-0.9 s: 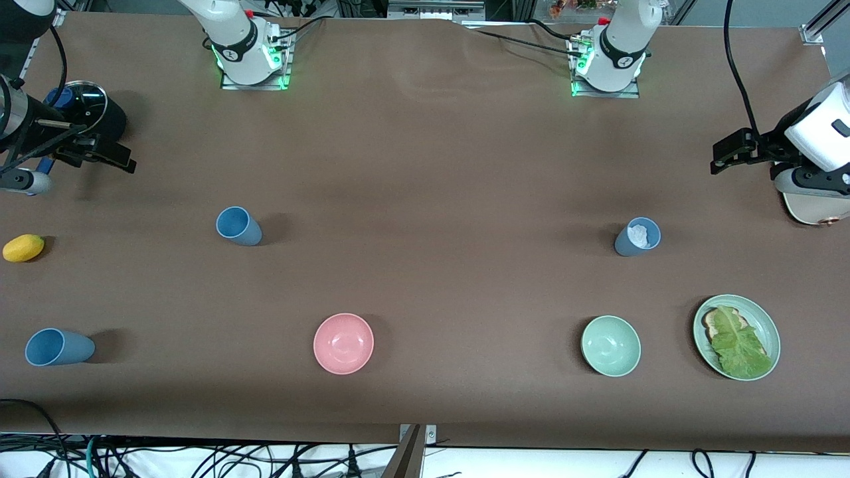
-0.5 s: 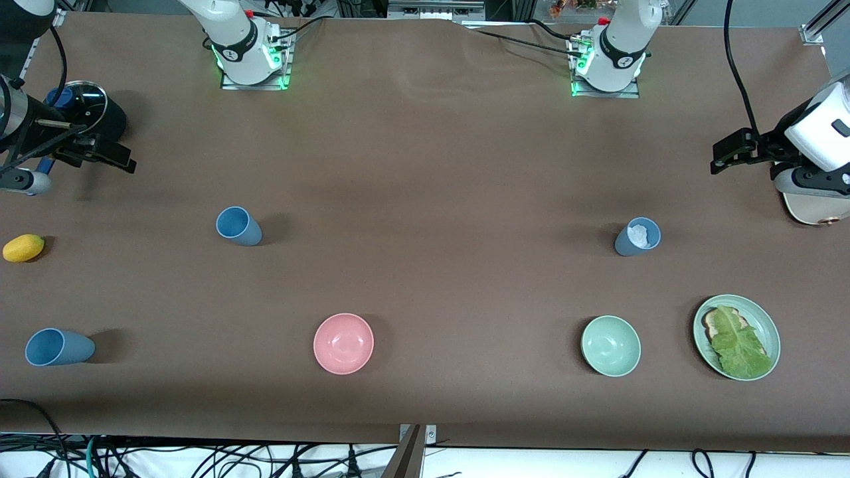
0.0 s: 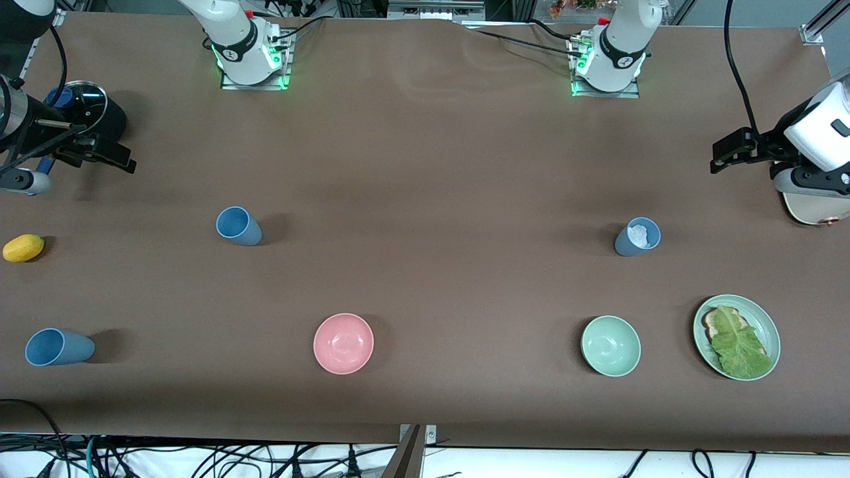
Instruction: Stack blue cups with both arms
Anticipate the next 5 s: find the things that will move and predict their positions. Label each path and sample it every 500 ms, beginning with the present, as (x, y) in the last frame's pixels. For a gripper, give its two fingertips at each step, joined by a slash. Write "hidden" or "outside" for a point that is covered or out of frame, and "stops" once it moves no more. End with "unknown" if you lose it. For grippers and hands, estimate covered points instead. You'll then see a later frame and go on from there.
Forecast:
blue cup with white contents: (637, 236) (637, 236) (637, 236) (637, 236) (637, 236) (637, 236) (634, 230) (569, 204) hidden hidden hidden
empty blue cup: (239, 226) (239, 226) (239, 226) (239, 226) (239, 226) (239, 226) (239, 226) (239, 226) (239, 221) (259, 213) (312, 202)
robot's left gripper: (714, 168)/(769, 173) (719, 172)/(772, 176) (698, 186)/(746, 189) (668, 204)/(710, 208) (662, 223)/(700, 230) (645, 237)/(668, 242) (647, 233)/(649, 233) (582, 206)/(584, 207) (495, 179)/(497, 180) (471, 198)/(473, 199) (466, 202)/(480, 209)
robot's right gripper: (82, 163)/(131, 168) (82, 163)/(131, 168) (83, 163)/(131, 168) (83, 163)/(131, 168) (86, 163)/(134, 168) (128, 198)/(170, 202) (171, 220)/(207, 223) (192, 219)/(227, 220) (211, 219)/(226, 219) (220, 216)/(223, 216) (262, 208)/(265, 208)

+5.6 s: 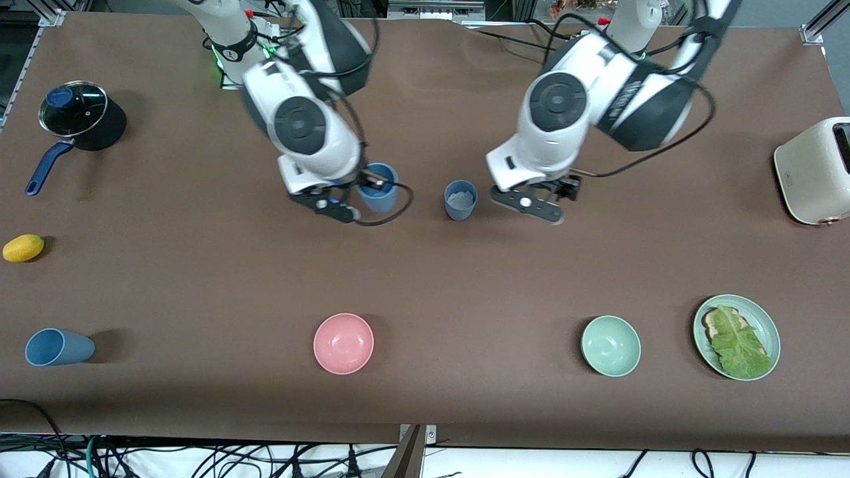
empty blue cup: (377, 187) (427, 192) (449, 193) (462, 193) stops
robot's left gripper: (516, 181)/(558, 196) (573, 194)/(618, 210) (637, 169)/(690, 178) (672, 168)/(724, 174) (682, 161)/(733, 168) (683, 161)/(735, 168) (683, 158)/(734, 165) (684, 157)/(736, 164) (682, 153)/(734, 161) stops
robot's right gripper: (360, 181)/(363, 182) (422, 192)/(425, 193) (442, 190)/(444, 191) (445, 185)/(447, 187) (446, 179)/(448, 180) (446, 175)/(448, 177) (446, 175)/(448, 176) (430, 174)/(453, 189) (303, 193)/(343, 209) (204, 223)/(246, 234) (118, 172)/(164, 178)

